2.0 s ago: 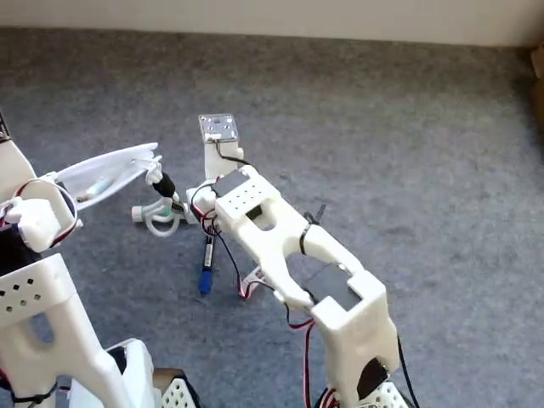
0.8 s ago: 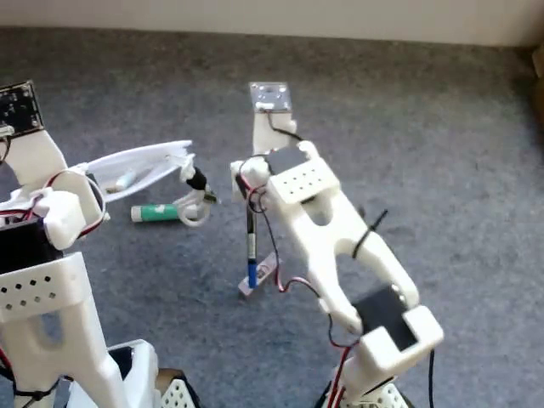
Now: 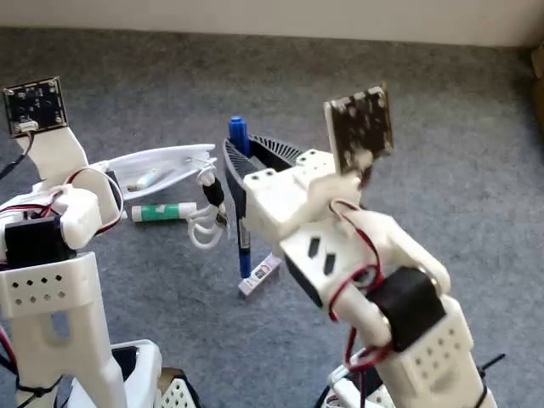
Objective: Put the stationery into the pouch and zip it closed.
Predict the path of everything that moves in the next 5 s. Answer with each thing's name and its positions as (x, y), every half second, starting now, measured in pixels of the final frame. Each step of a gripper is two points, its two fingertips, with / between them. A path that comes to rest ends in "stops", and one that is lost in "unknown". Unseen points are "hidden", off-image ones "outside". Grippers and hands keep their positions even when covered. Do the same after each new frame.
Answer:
white mesh zipper pouch: (156, 172) (156, 172) (156, 172) (156, 172) (157, 172) (156, 172) (129, 170) (97, 169) (74, 171) (69, 170) (69, 170)
blue marker pen: (242, 198) (189, 158) (167, 156) (152, 156) (157, 169) (158, 176) (129, 178) (97, 180) (76, 184) (70, 185) (70, 185)
left gripper: (106, 178)/(110, 186) (106, 178)/(110, 186) (106, 178)/(110, 186) (106, 178)/(110, 186) (106, 178)/(110, 186) (105, 178)/(109, 186) (78, 179)/(82, 188) (47, 184)/(53, 192) (27, 191)/(33, 199) stops
right gripper: (227, 140)/(249, 136) (175, 113)/(201, 103) (151, 129)/(173, 116) (133, 145)/(152, 129) (137, 163)/(157, 141) (140, 174)/(163, 146) (166, 191)/(193, 165) (181, 210)/(208, 186) (177, 225)/(202, 200) (169, 226)/(187, 199) (167, 225)/(182, 199)

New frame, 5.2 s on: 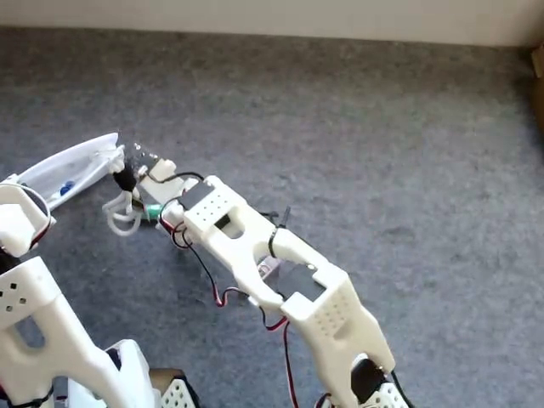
white mesh zipper pouch: (69, 170) (69, 170) (69, 170) (105, 167) (156, 165) (179, 169) (179, 174) stops
blue marker pen: (70, 185) (70, 185) (70, 185) (108, 178) (161, 170) (185, 172) (187, 178) (185, 178) (184, 178) (183, 176) hidden
green and white glue stick: (164, 212) (162, 209) (180, 218) (235, 224) (291, 231) (310, 245) (310, 249) (310, 246) (309, 243) (290, 202) (210, 175)
left gripper: (23, 192)/(29, 200) (23, 192)/(29, 200) (23, 192)/(29, 200) (57, 182)/(62, 190) (107, 171)/(111, 180) (131, 172)/(134, 181) (132, 176)/(135, 186) (130, 178)/(133, 187) stops
right gripper: (167, 224)/(181, 200) (168, 221)/(178, 203) (182, 229)/(190, 213) (232, 232)/(243, 218) (286, 237)/(300, 226) (304, 252)/(318, 240) (304, 254)/(318, 242) (300, 246)/(315, 235) (296, 237)/(313, 228) (273, 201)/(296, 189) (187, 171)/(215, 152)

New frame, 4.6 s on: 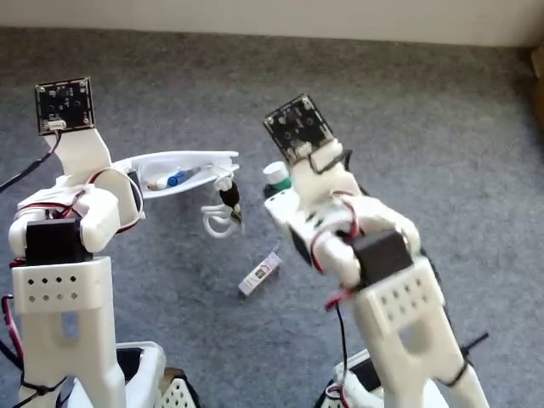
white mesh zipper pouch: (175, 173) (175, 173) (175, 173) (177, 171) (178, 172) (180, 178) (177, 181) (175, 176) (171, 175) (162, 173) (160, 172)
blue marker pen: (183, 176) hidden (183, 176) hidden hidden hidden hidden (163, 180) (161, 178) (150, 178) (149, 178)
green and white glue stick: (283, 189) (192, 172) (161, 151) (182, 154) (184, 157) (180, 181) (174, 184) (171, 177) (165, 175) (156, 173) (152, 174)
left gripper: (128, 177)/(130, 186) (128, 177)/(130, 186) (128, 177)/(130, 186) (132, 177)/(134, 186) (133, 178)/(135, 187) (133, 178)/(136, 187) (130, 177)/(132, 187) (128, 177)/(131, 186) (124, 177)/(127, 186) (112, 177)/(116, 186) (109, 178)/(113, 187)
right gripper: (266, 190)/(291, 177) (167, 166)/(196, 146) (139, 145)/(167, 128) (161, 150)/(184, 133) (164, 156)/(187, 137) (167, 180)/(194, 150) (178, 189)/(193, 172) (193, 195)/(211, 178) (226, 215)/(245, 204) (264, 229)/(288, 233) (259, 242)/(285, 249)

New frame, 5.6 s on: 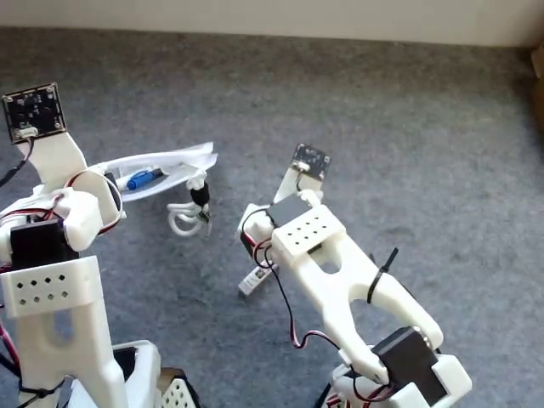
pale purple rectangular eraser: (259, 274) (263, 278) (267, 281) (263, 272) (290, 247) (243, 185) (185, 169) (166, 158) (163, 159) (157, 161) (146, 167)
left gripper: (105, 179)/(110, 188) (105, 179)/(110, 188) (105, 179)/(110, 188) (105, 179)/(110, 188) (119, 178)/(122, 187) stops
right gripper: (253, 257)/(281, 268) (258, 264)/(280, 275) (264, 272)/(278, 282) (258, 258)/(275, 265) (286, 219)/(304, 223) (228, 179)/(253, 168) (166, 169)/(189, 150) (145, 156)/(167, 139) (147, 156)/(168, 137) (152, 156)/(175, 130) (152, 189)/(157, 184)

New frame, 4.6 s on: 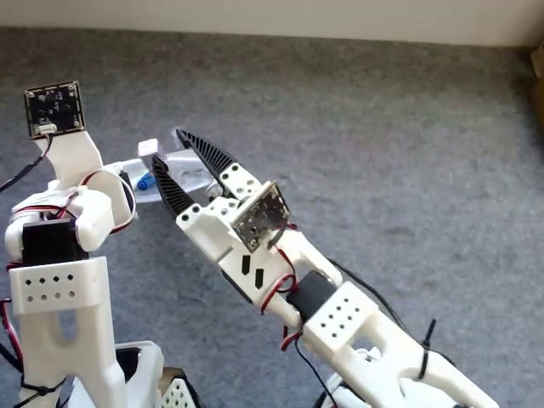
white mesh zipper pouch: (166, 175) (167, 174) (167, 174) (167, 173) (167, 172) (167, 170) (171, 172) (179, 176) (187, 180) (186, 180) (182, 179)
blue marker pen: (153, 179) (150, 182) (150, 182) (150, 182) (150, 181) hidden hidden hidden (181, 184) stops
pale purple rectangular eraser: (156, 161) (146, 167) (145, 167) (143, 166) (142, 165) hidden hidden hidden hidden hidden hidden
left gripper: (120, 178)/(123, 187) (120, 178)/(123, 187) (120, 178)/(123, 187) (120, 178)/(123, 187) (120, 178)/(123, 186) (120, 178)/(124, 186) (126, 177)/(129, 186) (135, 176)/(136, 185) (144, 175)/(144, 185) (141, 177)/(142, 186) (135, 179)/(137, 188)
right gripper: (153, 156)/(177, 129) (152, 194)/(157, 188) (154, 202)/(159, 196) (156, 194)/(161, 189) (153, 186)/(158, 181) (151, 173)/(156, 169) (173, 173)/(179, 169) (213, 179)/(218, 174) (253, 184)/(258, 180) (257, 201)/(267, 195) (253, 221)/(268, 212)

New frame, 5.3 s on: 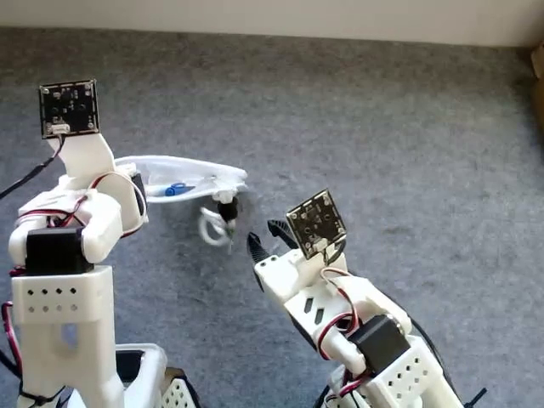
right gripper: (250, 233)/(269, 222) (231, 231)/(264, 208) (212, 224)/(243, 193) (212, 223)/(242, 198) (209, 217)/(238, 193) (206, 210)/(237, 186) (212, 206)/(234, 191) (224, 216)/(239, 206) (221, 219)/(238, 207) (212, 210)/(235, 195) (212, 209)/(235, 195)

